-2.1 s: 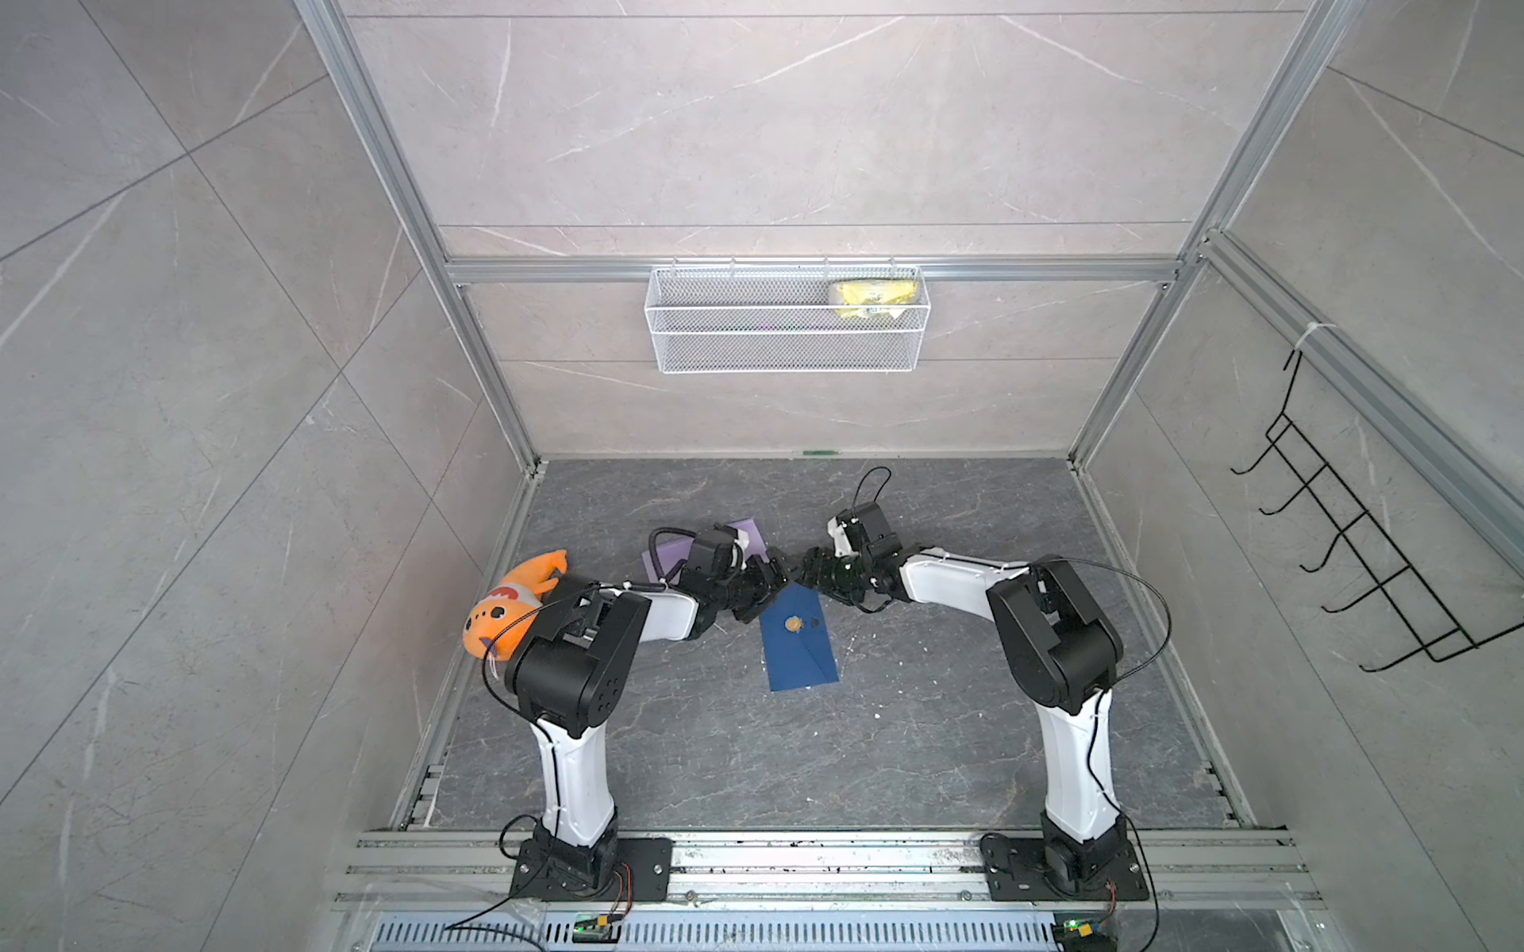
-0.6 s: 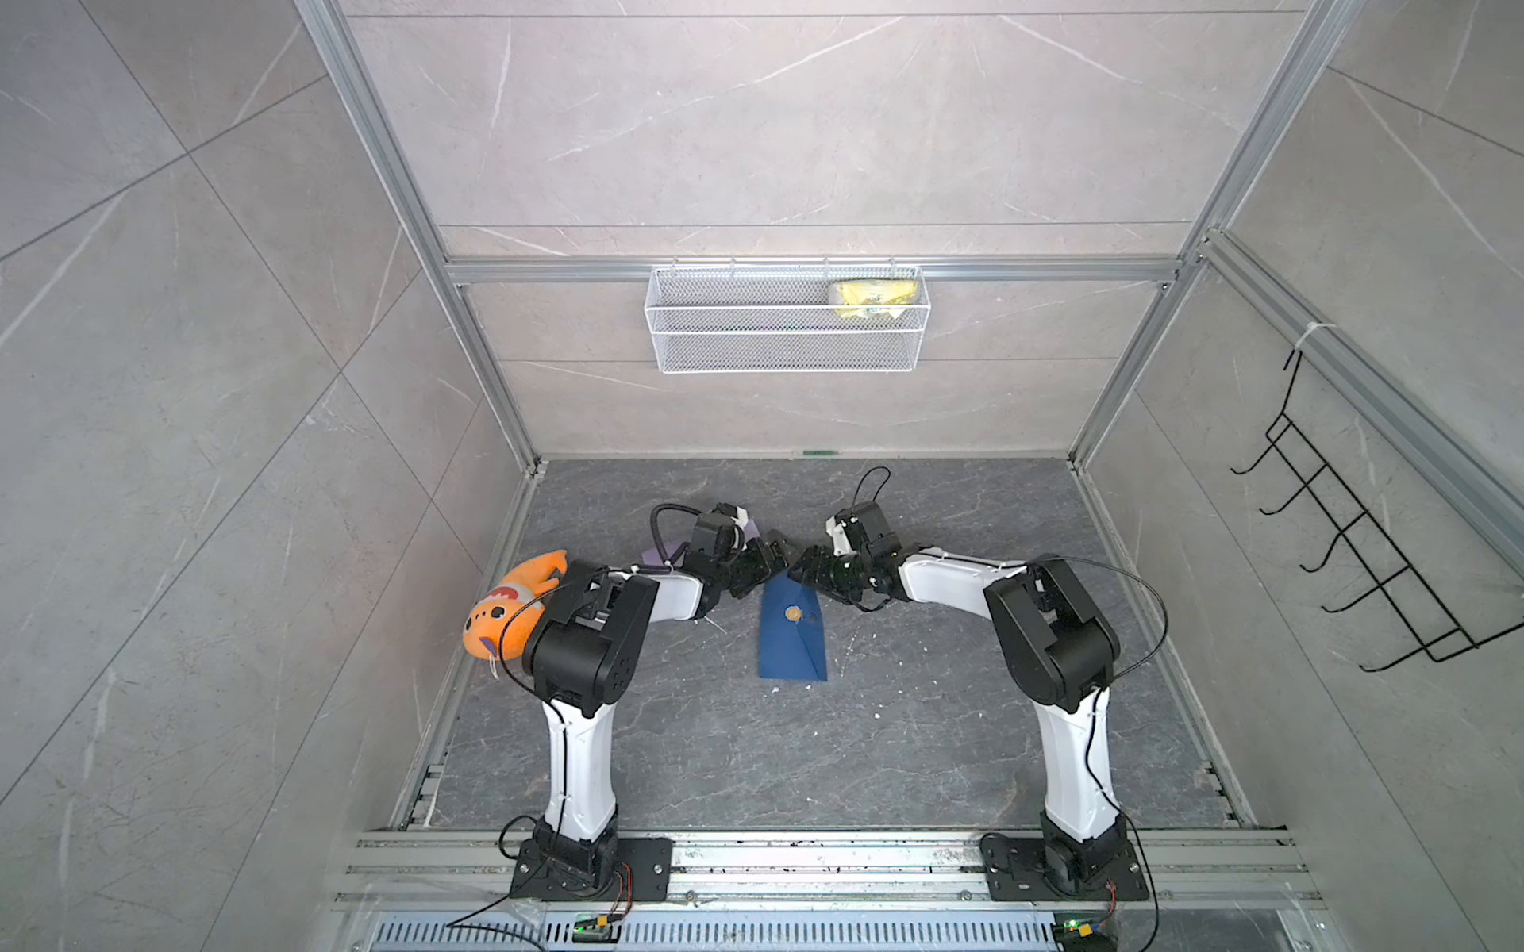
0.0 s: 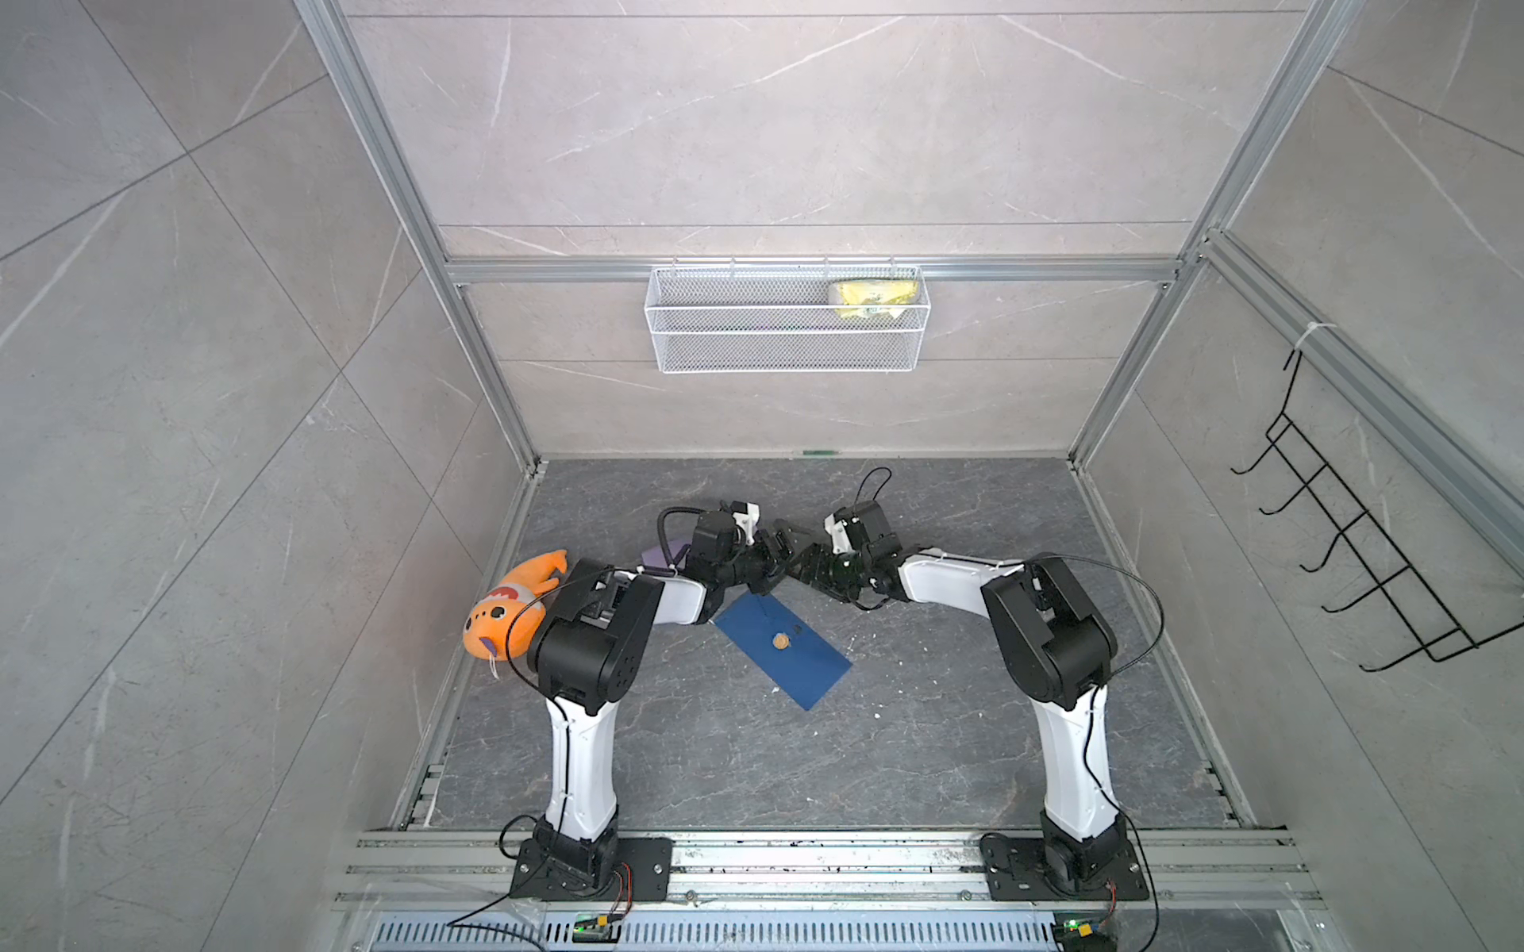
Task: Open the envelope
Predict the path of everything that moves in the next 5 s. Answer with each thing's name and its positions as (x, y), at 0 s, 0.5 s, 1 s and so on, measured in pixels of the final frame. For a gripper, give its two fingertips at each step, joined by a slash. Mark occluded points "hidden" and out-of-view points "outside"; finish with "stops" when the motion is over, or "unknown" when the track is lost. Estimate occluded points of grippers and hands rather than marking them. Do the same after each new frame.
blue envelope: (783, 647) (783, 647) (783, 647) (786, 642) (788, 634) (786, 628) (785, 627) (788, 621) (789, 610) (794, 602) (797, 595)
robot's left gripper: (794, 566)/(816, 536) (763, 569)/(802, 550) (734, 598)/(781, 588) (730, 611)/(775, 601) (739, 616)/(776, 600) (734, 615)/(773, 598) (712, 611)/(758, 596) (733, 605)/(771, 588) (754, 599)/(780, 575) (763, 589)/(764, 588) (758, 576)/(763, 574)
robot's right gripper: (786, 573)/(812, 586) (805, 584)/(834, 596) (827, 652)/(864, 661) (812, 665)/(848, 678) (820, 623)/(855, 637) (824, 577)/(858, 586) (821, 626)/(856, 640) (824, 612)/(857, 628) (819, 604)/(851, 620) (820, 603)/(852, 619) (835, 541)/(869, 551)

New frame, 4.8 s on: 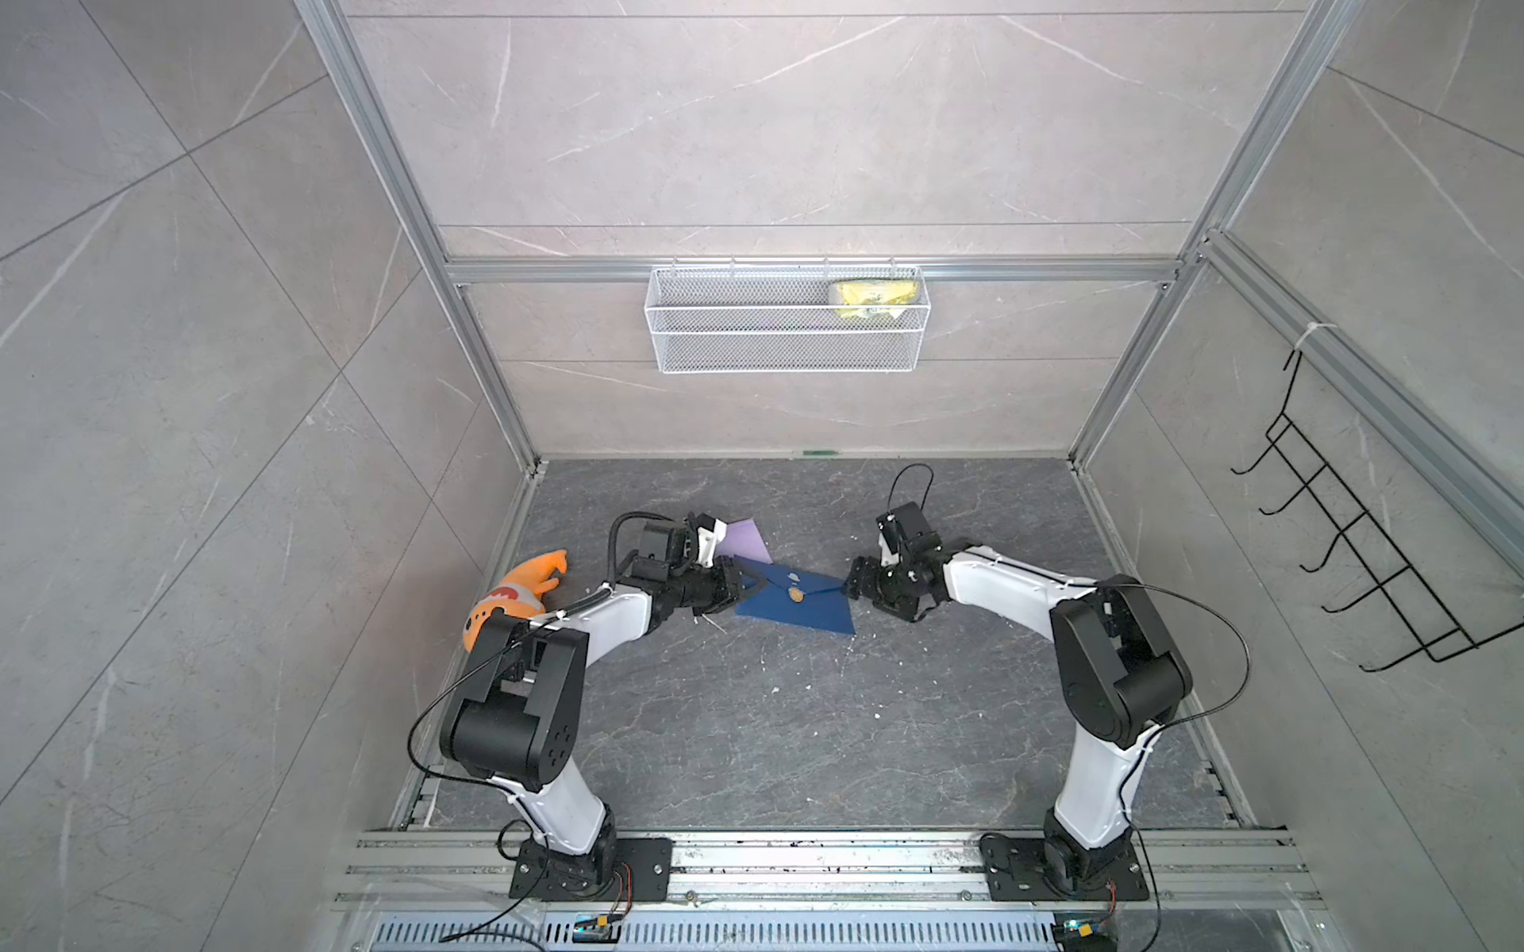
blue envelope: (795, 597) (800, 593) (811, 599) (813, 595) (817, 592) (820, 589) (823, 584) (826, 578) (825, 567) (819, 555) (819, 555)
robot's left gripper: (755, 588)/(765, 582) (761, 577)/(762, 577) (772, 583)/(773, 583) (769, 572)/(770, 572) (773, 566)/(773, 565) (772, 564)/(773, 564) (760, 560)/(771, 559) (668, 557)/(714, 539) (700, 573)/(726, 549) (774, 553)/(786, 537) (785, 539)/(792, 526)
robot's right gripper: (842, 590)/(877, 605) (822, 526)/(855, 534) (790, 530)/(813, 532) (789, 557)/(802, 560) (796, 556)/(808, 556) (797, 558)/(804, 558) (794, 561)/(795, 561) (815, 553)/(816, 553) (815, 529)/(817, 530) stops

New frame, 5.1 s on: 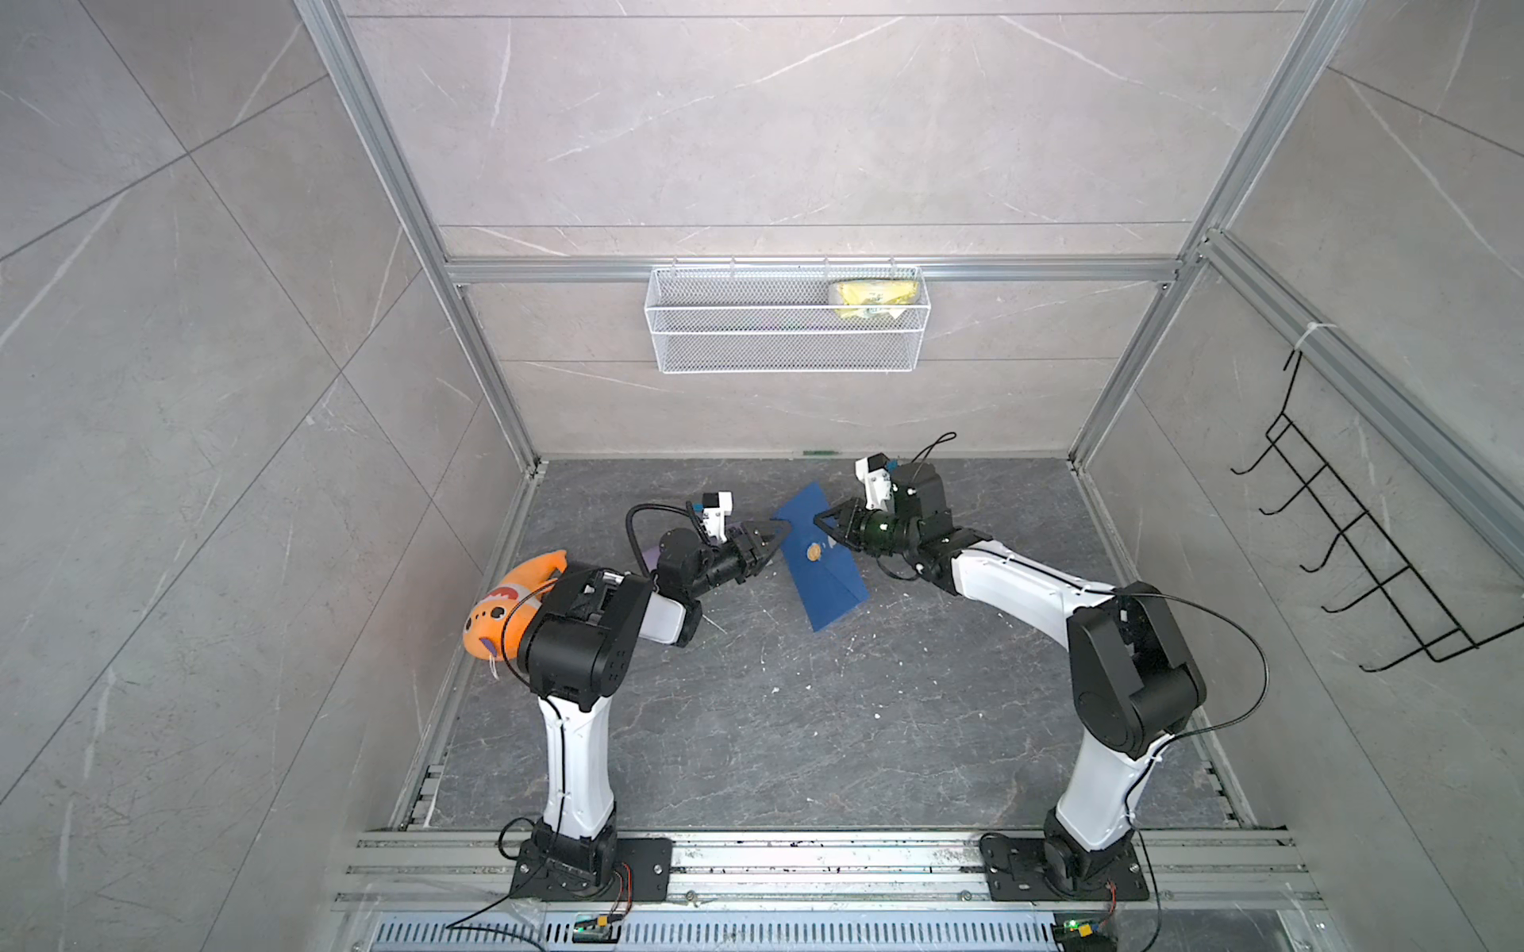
blue envelope: (819, 555) (822, 555) (817, 578) (817, 585) (821, 588) (826, 591) (831, 593) (836, 595) (831, 595) (819, 585) (817, 589)
robot's left gripper: (786, 537)/(791, 527) (793, 521)/(793, 520) (797, 538)/(797, 538) (805, 541)/(806, 541) (811, 553)/(811, 553) (817, 545)/(818, 545) (823, 544)/(824, 543) (830, 547)/(831, 547) (821, 547)/(822, 547) (810, 538)/(811, 538) (798, 546)/(799, 546)
robot's right gripper: (814, 520)/(816, 521) (824, 523)/(828, 525) (835, 534)/(870, 548) (819, 508)/(855, 516) (832, 528)/(861, 535) (841, 546)/(870, 552) (849, 553)/(874, 559) (847, 555)/(864, 560) (841, 543)/(886, 551) (823, 608)/(854, 599) (811, 614)/(839, 603)

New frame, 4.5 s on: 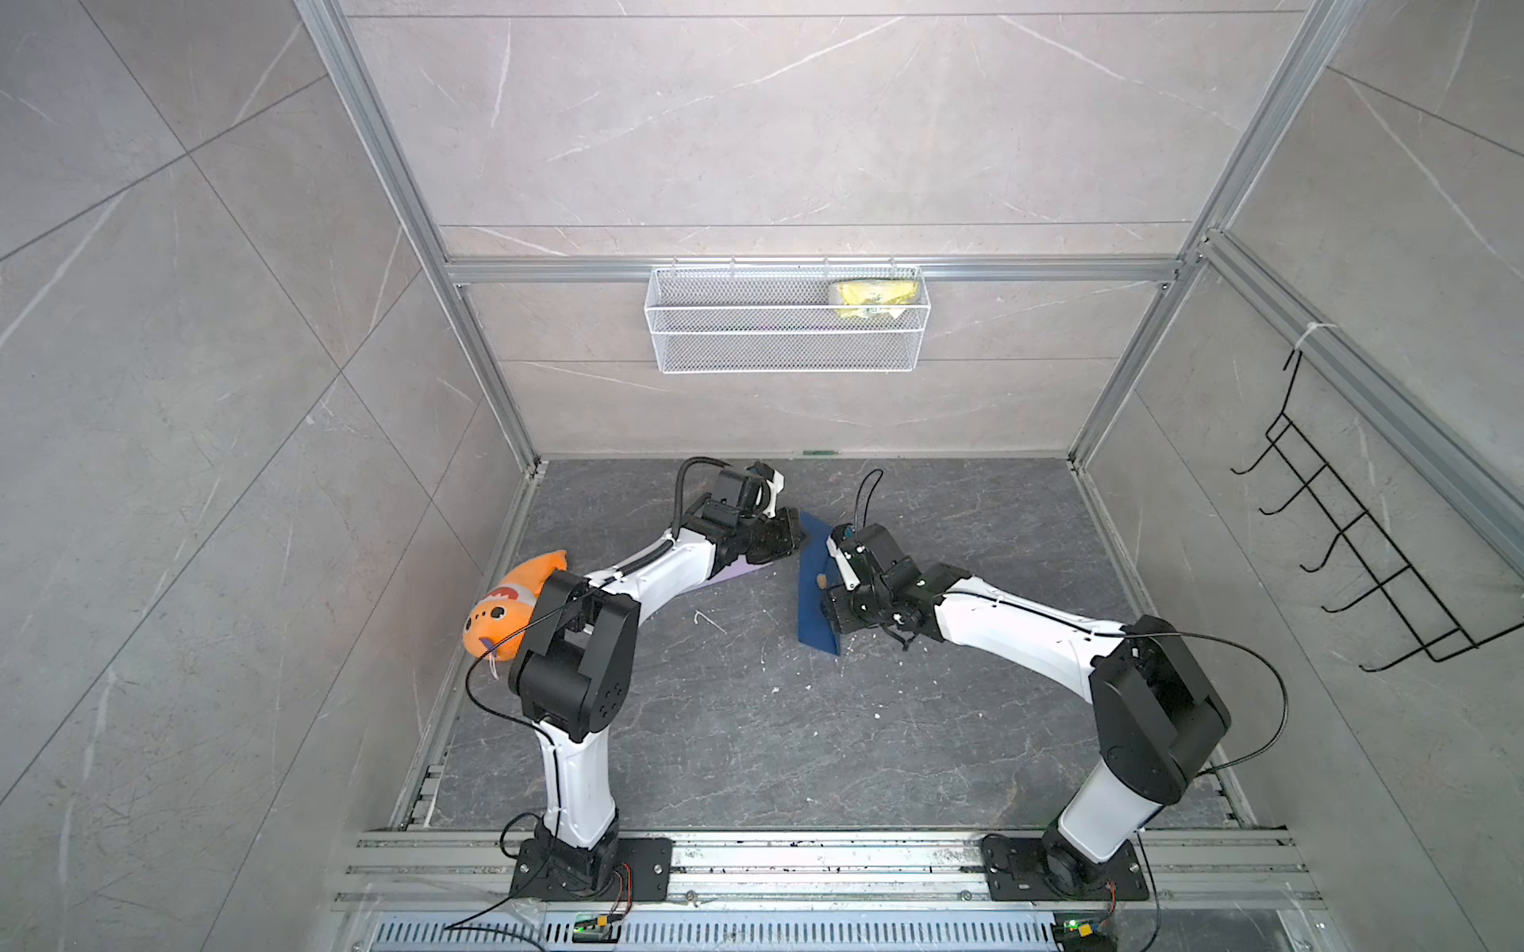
blue envelope: (819, 585) (817, 589) (814, 593) (822, 602) (824, 602) (825, 609) (826, 616) (822, 624) stops
robot's left gripper: (810, 538)/(811, 538) (798, 546)/(799, 546) (793, 548)/(794, 548) (793, 556)/(794, 555) (795, 554)/(796, 554) (800, 555)/(801, 554) (799, 557)/(801, 556) (789, 586)/(790, 586) (757, 603)/(759, 603) stops
robot's right gripper: (823, 608)/(854, 599) (811, 614)/(839, 603) (823, 612)/(843, 603) (822, 610)/(826, 608) (826, 607)/(827, 607) (834, 606)/(835, 606) (846, 601)/(848, 602) (857, 594)/(880, 598) (854, 593)/(876, 596) (795, 650)/(811, 648) (813, 616)/(829, 614)

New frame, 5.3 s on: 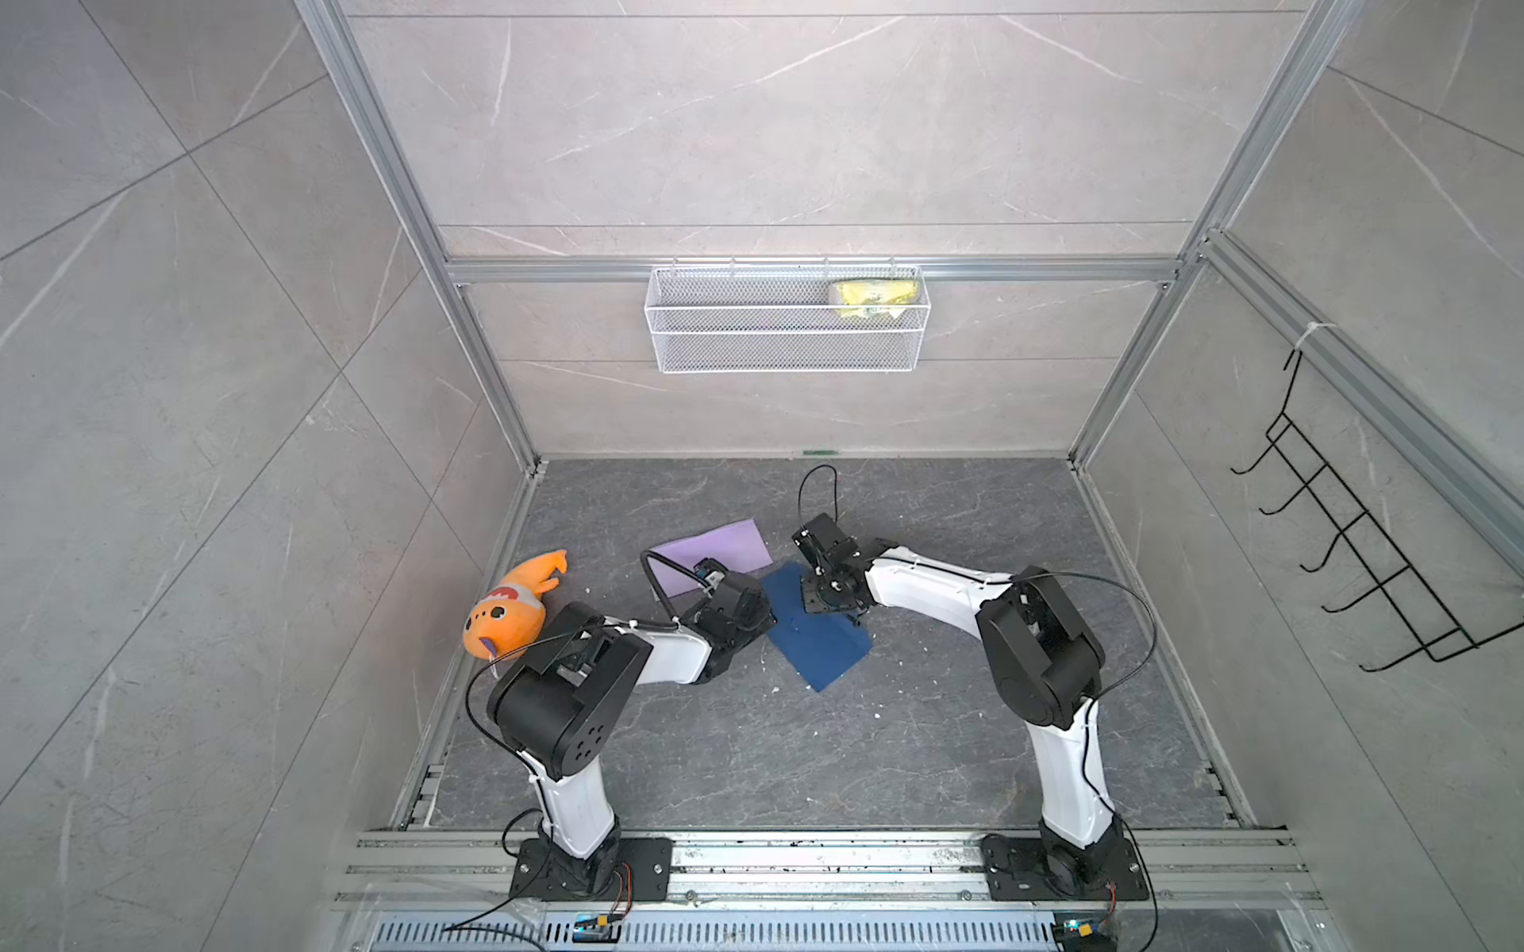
blue envelope: (814, 624) (807, 624) (828, 616) (841, 600) stops
robot's left gripper: (754, 612)/(760, 607) (734, 622)/(768, 613) (782, 620)/(810, 616) (828, 612)/(851, 607) (807, 567)/(859, 564) (679, 526)/(738, 526) (606, 575)/(664, 581) (582, 598)/(642, 597) stops
robot's right gripper: (814, 597)/(831, 595) (809, 603)/(824, 601) (814, 599)/(827, 598) (821, 553)/(834, 553) (822, 528)/(873, 528) (872, 535)/(931, 533) (939, 565)/(1001, 559) (957, 570)/(1021, 569) stops

